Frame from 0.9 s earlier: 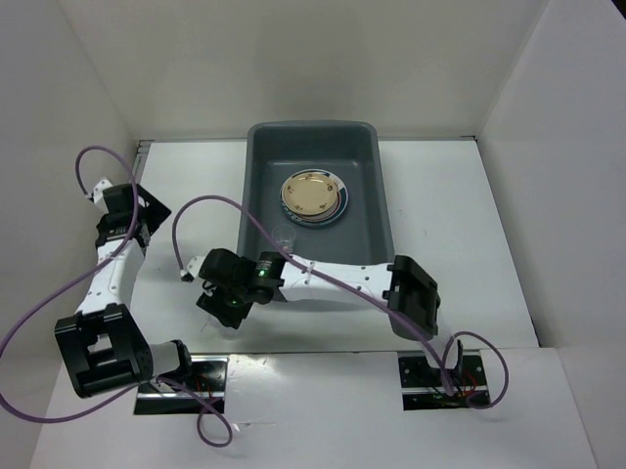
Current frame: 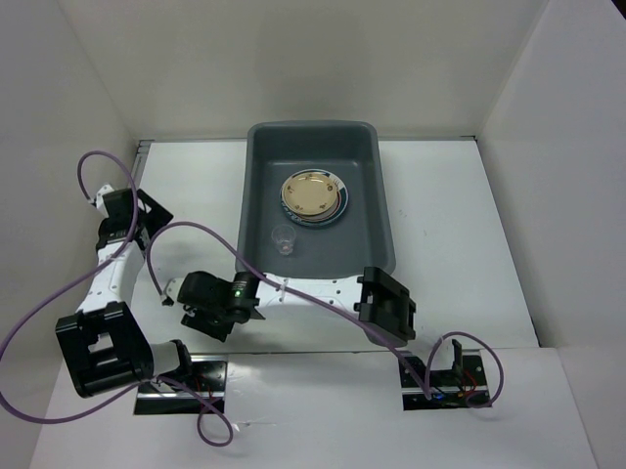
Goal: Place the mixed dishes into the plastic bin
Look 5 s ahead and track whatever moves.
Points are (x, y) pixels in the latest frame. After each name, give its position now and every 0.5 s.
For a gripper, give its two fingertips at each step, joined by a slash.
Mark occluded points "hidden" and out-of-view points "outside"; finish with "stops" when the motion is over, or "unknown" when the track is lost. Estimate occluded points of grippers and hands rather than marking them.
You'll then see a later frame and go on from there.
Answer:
robot's left gripper: (143, 238)/(165, 216) (147, 240)/(168, 217) (149, 239)/(170, 217) (150, 238)/(171, 216) (152, 237)/(172, 215) (153, 236)/(173, 215) (154, 235)/(174, 214) (154, 235)/(174, 214) (154, 235)/(174, 214) (165, 228)/(187, 209) (179, 215)/(207, 203)
robot's right gripper: (213, 337)/(217, 326) (216, 329)/(216, 329) (218, 322)/(218, 321) (211, 237)/(212, 237) (274, 191)/(275, 190) (275, 217)/(275, 217) (273, 229)/(273, 228) (276, 233)/(276, 233) (271, 232)/(286, 220) (356, 175)/(395, 173) (420, 210)/(452, 228)

